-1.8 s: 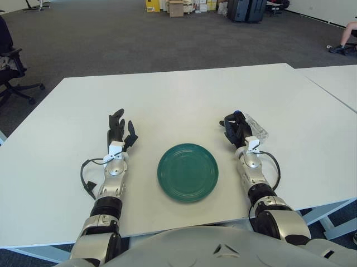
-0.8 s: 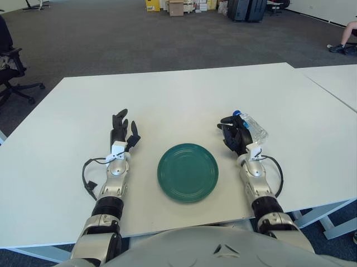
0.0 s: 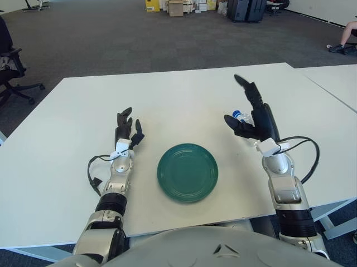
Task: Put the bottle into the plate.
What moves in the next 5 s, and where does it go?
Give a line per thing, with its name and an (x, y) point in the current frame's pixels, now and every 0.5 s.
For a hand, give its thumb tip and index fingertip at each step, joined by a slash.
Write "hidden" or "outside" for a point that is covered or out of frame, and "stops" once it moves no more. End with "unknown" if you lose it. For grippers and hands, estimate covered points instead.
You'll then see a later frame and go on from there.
right robot hand: (225, 116)/(235, 75) (219, 98)/(245, 49) (228, 90)/(258, 38) (229, 87)/(249, 46) (239, 102)/(250, 71) (238, 110)/(246, 82) (241, 114)/(248, 89) (240, 118)/(246, 93) (238, 122)/(243, 97) (237, 125)/(242, 101) (236, 129)/(241, 105)

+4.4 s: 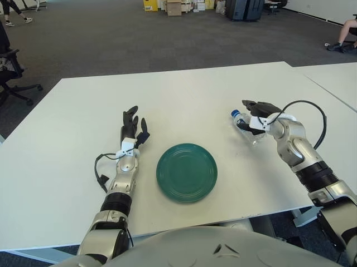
clear plastic bottle with blue cap: (249, 128) (249, 128) (249, 128) (250, 128) (251, 128) (253, 129) stops
right robot hand: (237, 125)/(242, 101) (236, 129)/(241, 104) (235, 133)/(240, 107) (235, 136)/(239, 110) (237, 137)/(242, 110) (242, 138)/(247, 111) (243, 138)/(250, 113) (245, 140)/(251, 114) stops

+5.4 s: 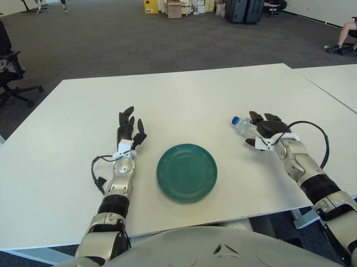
clear plastic bottle with blue cap: (253, 131) (253, 130) (252, 130) (251, 129) (247, 128) (243, 129) stops
right robot hand: (245, 140)/(250, 112) (245, 141)/(249, 112) (244, 140)/(249, 111) (244, 139)/(248, 111) (241, 138)/(243, 113) (238, 137)/(238, 117) (237, 137)/(237, 118) (238, 137)/(237, 118) (238, 137)/(237, 117) stops

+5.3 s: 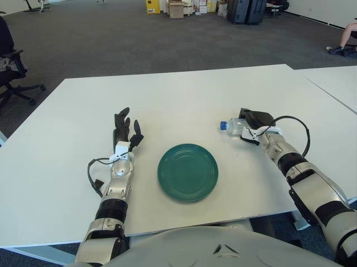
clear plastic bottle with blue cap: (243, 127) (243, 127) (242, 127) (242, 119) (238, 106) (232, 107) (217, 120) (205, 140) (199, 148) (194, 153) (192, 155)
right robot hand: (240, 136)/(240, 117) (241, 136)/(240, 117) (240, 136)/(239, 116) (239, 129)/(240, 108) (232, 117)/(235, 93) (226, 119)/(228, 93) (214, 134)/(211, 106) (207, 154)/(197, 127) (204, 161)/(190, 137) (201, 164)/(184, 142) (199, 165)/(182, 144)

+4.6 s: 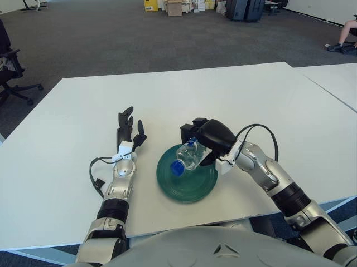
clear plastic bottle with blue cap: (194, 154) (192, 155) (189, 157) (188, 159) (187, 161) (186, 164) (186, 166) (186, 167) (187, 166) (186, 162) (186, 161)
right robot hand: (200, 164)/(183, 143) (199, 165)/(181, 145) (196, 166)/(179, 146) (195, 168)/(178, 149) (194, 170)/(177, 151) (194, 172)/(176, 154) (194, 174)/(176, 155) (194, 174)/(176, 155) (196, 173)/(176, 153) (197, 175)/(173, 146) (197, 175)/(171, 142)

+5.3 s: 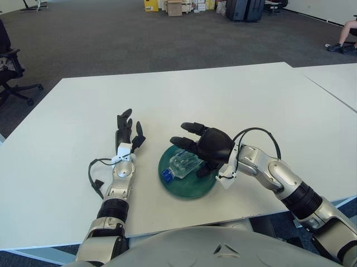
right robot hand: (197, 175)/(170, 140) (208, 141)/(190, 109) (218, 107)/(211, 78) (229, 72)/(231, 47) (229, 84)/(228, 69) (229, 95)/(226, 88) (226, 102)/(223, 95) (223, 109)/(221, 103) (222, 115)/(220, 108) (225, 115)/(224, 106) (228, 115)/(229, 103)

